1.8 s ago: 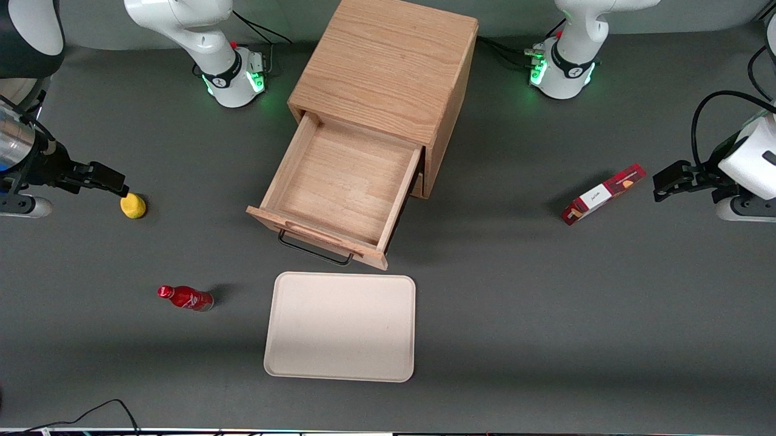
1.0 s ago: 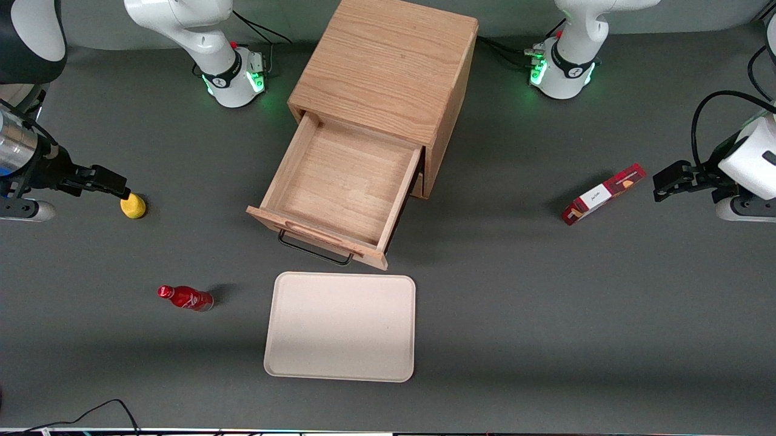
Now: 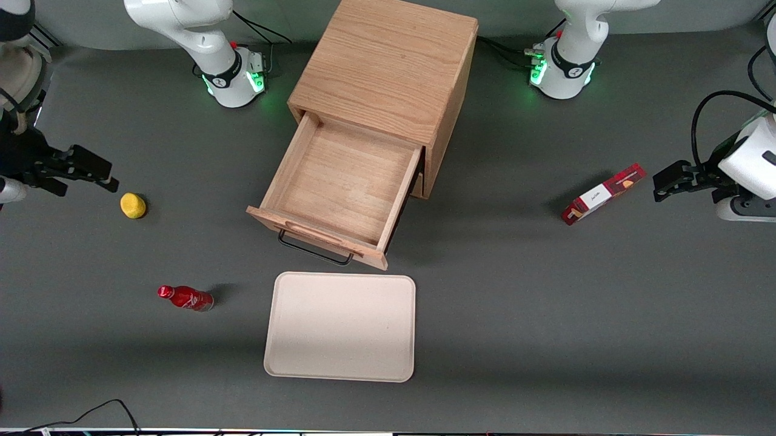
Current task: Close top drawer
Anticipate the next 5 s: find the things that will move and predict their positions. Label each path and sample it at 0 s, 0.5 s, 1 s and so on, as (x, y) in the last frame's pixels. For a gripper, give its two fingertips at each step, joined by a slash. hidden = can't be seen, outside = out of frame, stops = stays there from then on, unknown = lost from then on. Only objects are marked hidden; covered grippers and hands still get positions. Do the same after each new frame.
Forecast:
gripper: (68, 192)/(115, 189) (156, 205)/(202, 188) (219, 233)/(260, 210) (239, 262)/(270, 224) (253, 279)/(278, 240) (278, 280)/(298, 245) (286, 276)/(305, 241) (288, 274)/(307, 241) stops

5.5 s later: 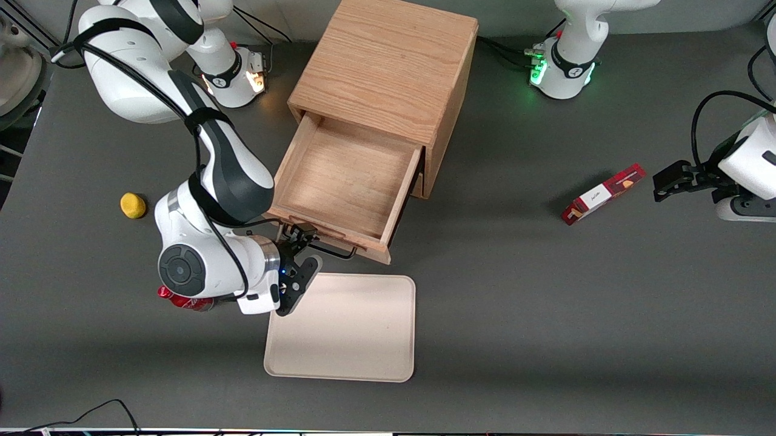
wooden top drawer: (343, 182) (346, 176) (351, 163) (356, 150) (361, 138) (365, 128) (369, 117) (373, 107) (377, 99) stops
gripper: (295, 271)/(316, 239) (302, 267)/(322, 234) (313, 250)/(332, 217) (318, 234)/(337, 201) (318, 223)/(337, 190) (328, 212)/(346, 179) (339, 203)/(357, 171) (333, 190)/(352, 158) (338, 182)/(356, 150) (339, 177)/(358, 145) (339, 171)/(358, 138)

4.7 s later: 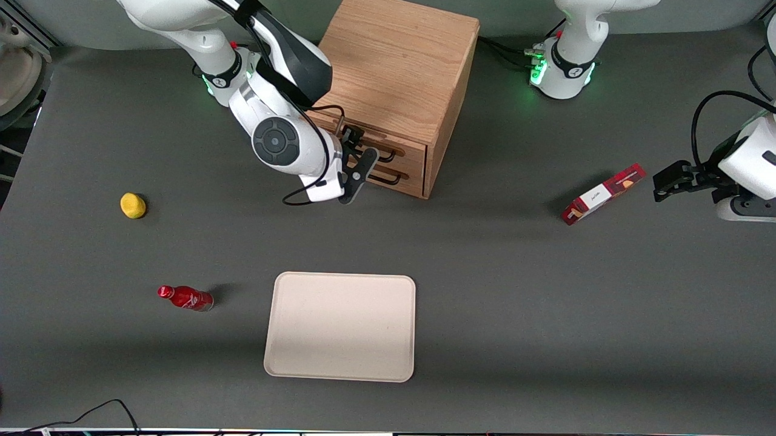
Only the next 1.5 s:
gripper: (339, 176)/(358, 145) (335, 166)/(355, 131) (273, 138)/(314, 115) (143, 151)/(190, 161)

